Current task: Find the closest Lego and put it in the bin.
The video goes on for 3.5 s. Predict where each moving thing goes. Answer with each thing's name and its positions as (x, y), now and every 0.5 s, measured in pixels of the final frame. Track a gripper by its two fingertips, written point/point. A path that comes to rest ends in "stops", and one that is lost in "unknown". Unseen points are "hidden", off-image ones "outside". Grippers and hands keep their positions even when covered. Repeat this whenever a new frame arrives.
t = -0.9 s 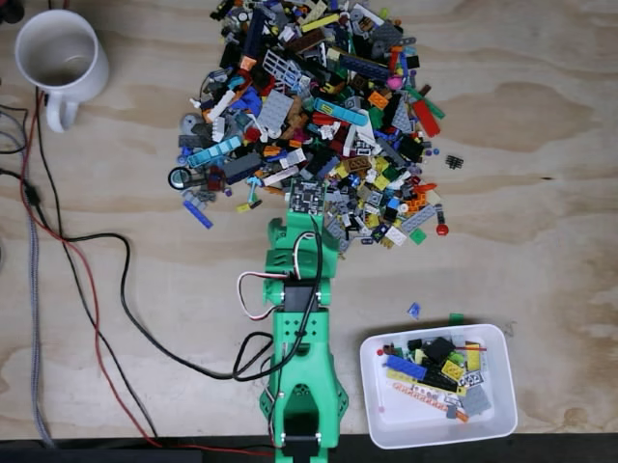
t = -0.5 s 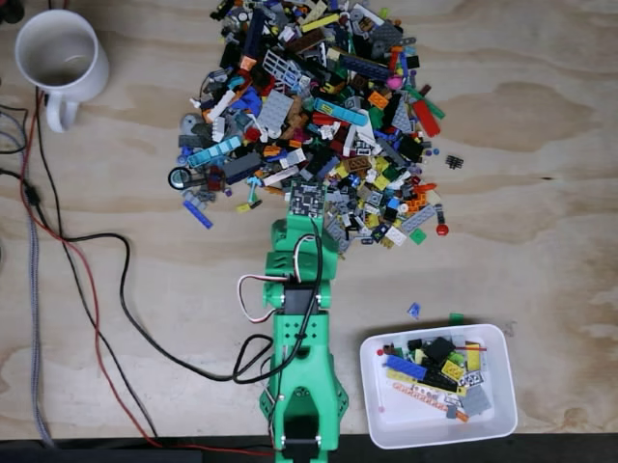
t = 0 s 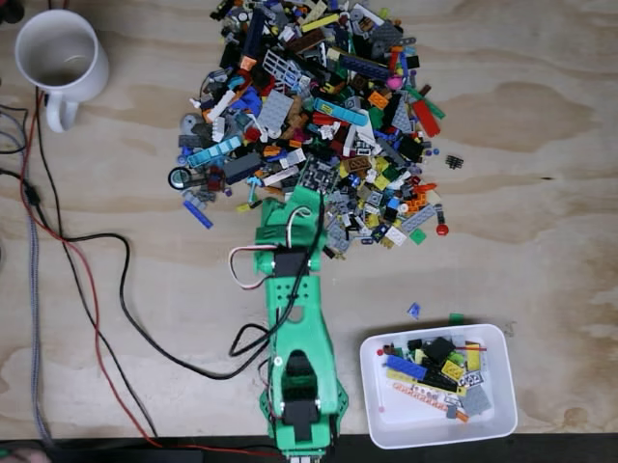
brown Lego piece: (282, 180) hidden hidden hidden hidden hidden hidden (465, 360)
gripper: (298, 214)/(285, 230) (277, 202)/(260, 207) (285, 193)/(272, 197) (286, 191)/(281, 192) (288, 213)/(284, 217) (410, 294)/(404, 295) (455, 370)/(445, 369) (457, 326)/(445, 328)

